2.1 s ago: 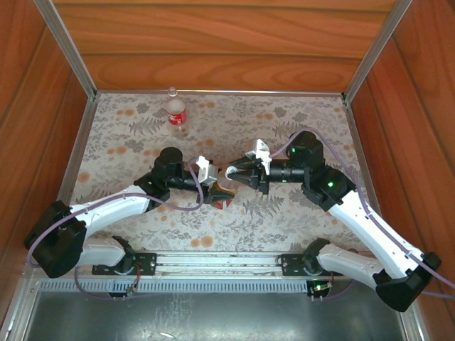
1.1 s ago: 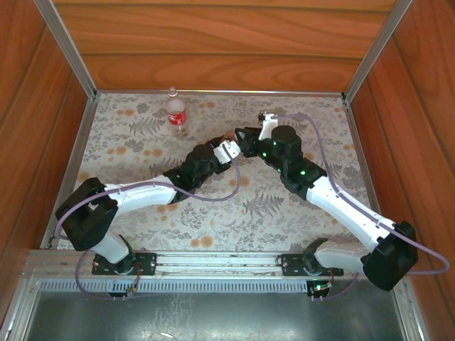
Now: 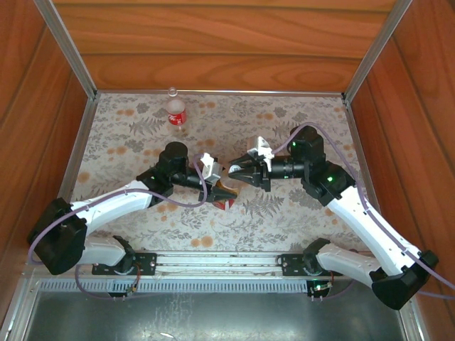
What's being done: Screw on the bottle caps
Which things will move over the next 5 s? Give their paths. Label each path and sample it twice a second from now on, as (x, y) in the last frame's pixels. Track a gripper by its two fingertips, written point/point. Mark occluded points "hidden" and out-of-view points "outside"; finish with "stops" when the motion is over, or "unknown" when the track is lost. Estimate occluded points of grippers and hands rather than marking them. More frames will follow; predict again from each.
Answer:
amber tea bottle: (226, 190) (223, 171) (223, 161) (225, 186) (224, 191) (225, 172) (225, 158) (229, 179) (227, 187) (227, 182) (226, 177)
white tea bottle cap: (235, 170) (235, 154) (236, 148) (234, 169) (233, 170) (237, 155) (240, 143) (240, 156) (235, 167) (236, 161) (236, 157)
robot's left gripper: (239, 181)/(236, 196) (227, 144)/(234, 157) (226, 151)/(232, 163) (235, 179)/(234, 193) (235, 182)/(233, 196) (230, 150)/(237, 162) (229, 151)/(236, 163) (239, 170)/(240, 183) (238, 175)/(237, 189) (235, 165)/(237, 179) (234, 159)/(238, 173)
robot's right gripper: (229, 175)/(230, 167) (231, 138)/(236, 134) (230, 137)/(243, 131) (231, 170)/(236, 151) (229, 174)/(229, 167) (235, 141)/(240, 138) (234, 141)/(243, 139) (231, 163)/(235, 147) (232, 165)/(233, 159) (230, 158)/(236, 145) (231, 152)/(234, 146)

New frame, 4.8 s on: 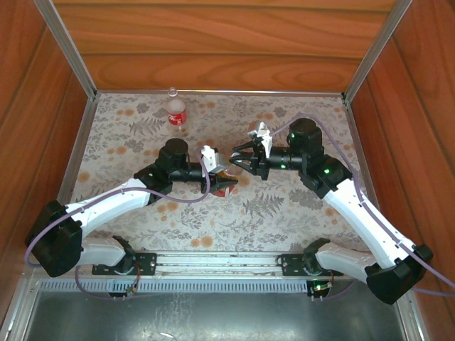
amber tea bottle: (227, 178) (224, 176) (222, 174) (220, 172) (224, 165) (240, 136) (246, 115) stops
white tea bottle cap: (237, 157) (234, 156) (231, 155) (229, 153) (231, 150) hidden hidden hidden hidden (252, 97) (252, 97)
robot's left gripper: (236, 167)/(237, 181) (228, 142)/(236, 154) (219, 150)/(226, 162) (226, 158)/(230, 171) (222, 150)/(232, 176) (197, 167)/(213, 187) (187, 163)/(206, 181) (183, 158)/(204, 175) (159, 129)/(183, 138) (156, 105)/(180, 114) (162, 97)/(185, 105)
robot's right gripper: (231, 159)/(233, 153) (234, 134)/(239, 132) (232, 136)/(247, 129) (222, 152)/(231, 141) (225, 149)/(229, 144) (240, 116)/(246, 113) (242, 95)/(248, 93) (240, 99)/(254, 93) (236, 97)/(255, 86) (222, 128)/(239, 116) (221, 132)/(238, 120)

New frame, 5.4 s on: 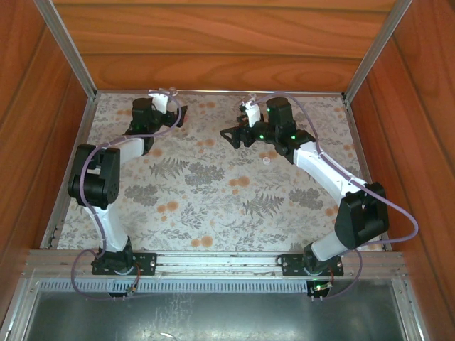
clear bottle with red label: (177, 114) (179, 116) (185, 126) (224, 164) (229, 171) stops
robot's left gripper: (165, 99)/(186, 107) (172, 103)/(187, 109) (181, 116)/(195, 125) (225, 152)/(231, 170) (230, 157)/(236, 180) (227, 159)/(234, 183) (228, 156)/(236, 179) (228, 156)/(235, 178) (228, 156)/(235, 177) (228, 157)/(235, 178) (229, 160)/(235, 178)
robot's right gripper: (221, 133)/(237, 121) (221, 135)/(237, 122) (232, 142)/(250, 132) (257, 155)/(279, 150) (260, 157)/(281, 155) (260, 157)/(277, 156) (261, 159)/(273, 159) (264, 159)/(272, 159) (264, 159)/(271, 159) (262, 157)/(269, 157) (255, 154)/(263, 153)

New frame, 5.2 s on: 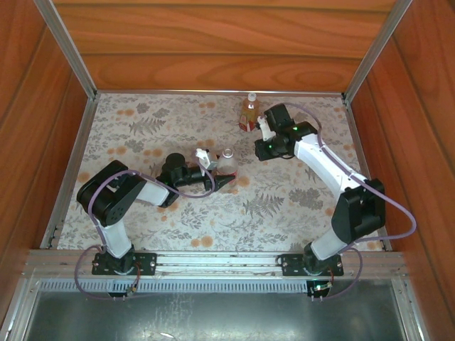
robot's right gripper: (256, 154)/(264, 153) (249, 149)/(257, 146) (239, 143)/(247, 139) (227, 147)/(235, 142) (227, 149)/(234, 144) (226, 152)/(233, 147) (224, 151)/(231, 146) stops

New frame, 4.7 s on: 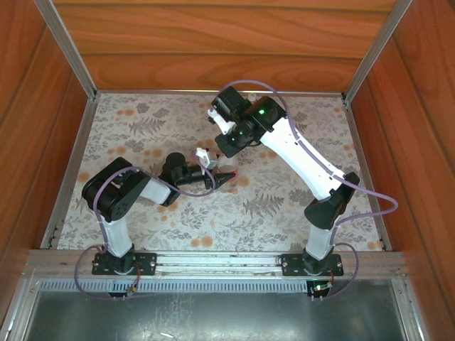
clear bottle with red label: (227, 170) (227, 170) (227, 170) (228, 170) (228, 170) (228, 170) (227, 170) (227, 173) (226, 179) (225, 183) (225, 183)
small white cap: hidden hidden hidden hidden hidden hidden (227, 151) (227, 150) (226, 156) (224, 160) (224, 162)
robot's left gripper: (231, 160)/(235, 175) (231, 160)/(235, 175) (231, 160)/(235, 175) (231, 161)/(235, 176) (230, 160)/(235, 175) (230, 160)/(235, 174) (230, 160)/(235, 174) (231, 163)/(234, 178) (231, 171)/(232, 185) (230, 174)/(229, 190) (230, 175)/(228, 191)
robot's right gripper: (223, 150)/(231, 145) (219, 154)/(233, 145) (221, 150)/(233, 143) (224, 150)/(231, 145) (225, 149)/(232, 145) (222, 150)/(234, 143) (222, 145)/(237, 137) (226, 155)/(237, 142) (228, 169)/(230, 150) (225, 168)/(224, 153) (224, 166)/(223, 154)

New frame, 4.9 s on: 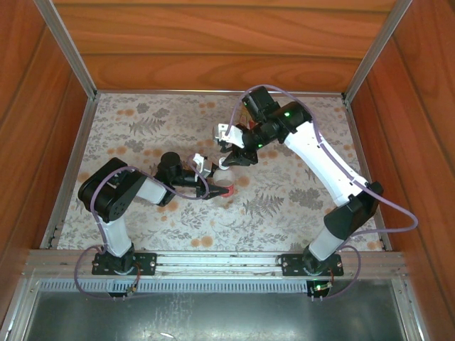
small white cap: (224, 162) (223, 162) (223, 162) (223, 162) (223, 162) (223, 162) (222, 161) (221, 159) (223, 156) (225, 153) (226, 151)
robot's left gripper: (230, 175)/(228, 191) (229, 175)/(228, 191) (229, 175)/(227, 191) (229, 175)/(227, 191) (229, 175)/(227, 191) (229, 175)/(227, 191) (229, 175)/(227, 190) (228, 174)/(227, 190) (228, 171)/(228, 185) (229, 168)/(231, 182) (229, 168)/(231, 182)
robot's right gripper: (223, 166)/(222, 153) (222, 167)/(222, 157) (222, 168)/(221, 155) (223, 166)/(222, 155) (223, 166)/(222, 155) (223, 166)/(223, 157) (222, 164)/(221, 157) (221, 163)/(221, 156) (222, 158)/(224, 152) (224, 152)/(229, 149) (226, 150)/(231, 148)

